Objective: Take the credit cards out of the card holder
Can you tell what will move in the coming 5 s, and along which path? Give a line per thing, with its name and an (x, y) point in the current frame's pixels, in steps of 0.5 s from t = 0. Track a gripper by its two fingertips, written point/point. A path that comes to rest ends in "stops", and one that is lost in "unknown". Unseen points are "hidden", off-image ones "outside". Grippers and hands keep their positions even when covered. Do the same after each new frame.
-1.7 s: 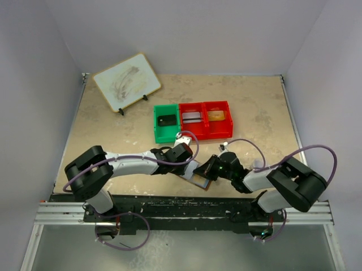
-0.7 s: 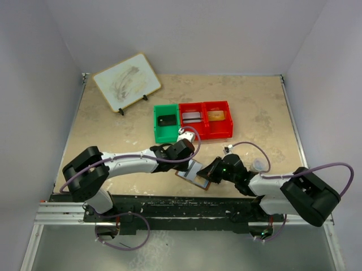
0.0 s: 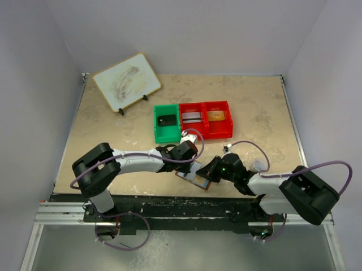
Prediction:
silver credit card: (193, 171) (191, 170) (189, 169) (190, 169) (192, 169) (195, 169) (201, 170) (202, 166) (198, 151) (194, 132) (190, 118)
robot's left gripper: (186, 168)/(189, 168) (186, 168)/(189, 168) (185, 167)/(186, 168) (187, 168)/(188, 168) (188, 168)/(189, 168) (188, 168)/(189, 168) (187, 168)/(188, 168) (177, 167)/(182, 168) (150, 150)/(168, 150) (127, 132)/(146, 132) (123, 138)/(142, 138)
robot's right gripper: (197, 172)/(197, 172) (195, 170)/(196, 171) (193, 166)/(195, 168) (197, 166)/(199, 168) (195, 166)/(197, 167) (196, 167)/(196, 167) (202, 169)/(202, 169) (201, 168)/(201, 168) (201, 151)/(201, 151) (203, 129)/(203, 129) (198, 118)/(198, 118)

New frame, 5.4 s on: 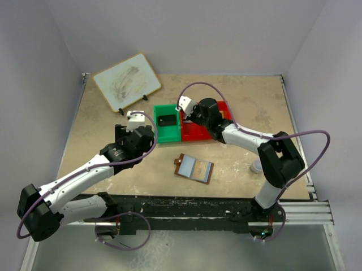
robot's left gripper: (123, 137)/(142, 138) (123, 137)/(143, 138) (124, 137)/(143, 138) (124, 137)/(143, 138) (124, 138)/(143, 139) (126, 139)/(144, 140) (136, 144)/(154, 145) (164, 162)/(177, 162) (169, 169)/(178, 170) (173, 171)/(175, 172) (174, 171)/(175, 171)
robot's right gripper: (193, 111)/(193, 111) (193, 112)/(193, 112) (192, 111)/(192, 111) (192, 114)/(193, 112) (191, 117)/(193, 112) (194, 105)/(201, 99) (206, 153)/(212, 153) (203, 164)/(208, 166) (199, 165)/(204, 167) stops

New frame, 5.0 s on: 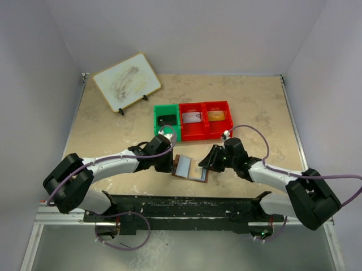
gold credit card: (196, 169) (192, 169) (187, 169) (182, 169) (180, 169) stops
robot's left gripper: (174, 171)/(175, 171) (175, 172)/(175, 172) (174, 172)/(175, 172) (173, 172)/(174, 172) (170, 170)/(171, 170) (159, 162)/(161, 162) (166, 163)/(171, 163) (171, 167)/(177, 166) (166, 161)/(177, 160) (173, 162)/(180, 162) (169, 176)/(174, 175)
robot's right gripper: (199, 164)/(202, 166) (195, 161)/(198, 163) (191, 161)/(194, 163) (179, 159)/(182, 161) (176, 162)/(179, 164) (173, 163)/(176, 164) (179, 162)/(183, 163) (184, 166)/(189, 168) (181, 165)/(185, 166) (180, 164)/(183, 165) (182, 168)/(184, 169)

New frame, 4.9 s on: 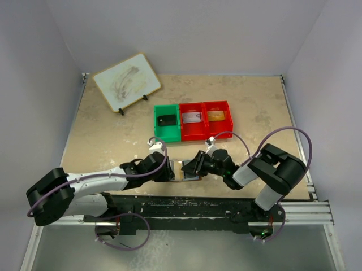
robot's left gripper: (169, 175)/(174, 175) (169, 176)/(171, 176) (165, 173)/(169, 172) (175, 171)/(179, 170) (172, 174)/(174, 174) (172, 174)/(173, 174) (172, 174)/(173, 174) (171, 174)/(173, 174) (174, 172)/(178, 172) (175, 172)/(178, 172) (173, 173)/(175, 173)

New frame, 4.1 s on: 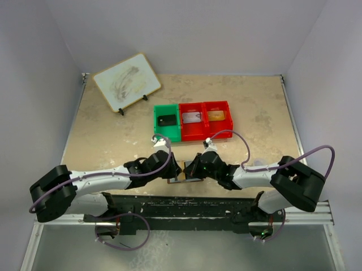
robot's left gripper: (178, 170)/(181, 170) (175, 173)/(178, 173) (171, 174)/(174, 174) stops

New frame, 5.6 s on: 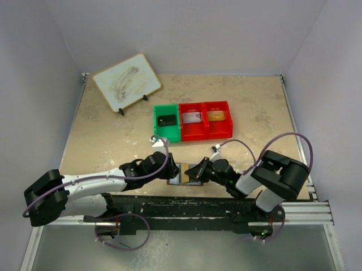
gold credit card: (184, 173) (183, 172) (183, 172) (183, 172) (186, 172) (192, 166) (199, 157) (209, 132) (214, 116) stops
robot's left gripper: (175, 170)/(179, 170) (179, 171)/(183, 171) (176, 174)/(178, 174) (176, 174)/(177, 174) (176, 174)/(177, 174) (172, 174)/(173, 174) (168, 166)/(176, 166) (135, 141)/(152, 140) (121, 139)/(138, 137) stops
robot's right gripper: (185, 172)/(185, 172) (185, 172)/(185, 172) (183, 172)/(184, 172) (182, 172)/(182, 172) (185, 171)/(185, 171) (189, 162)/(189, 162) (200, 159)/(200, 159) (209, 133)/(209, 133) (222, 117)/(222, 117) (217, 116)/(217, 116) (212, 119)/(212, 119)

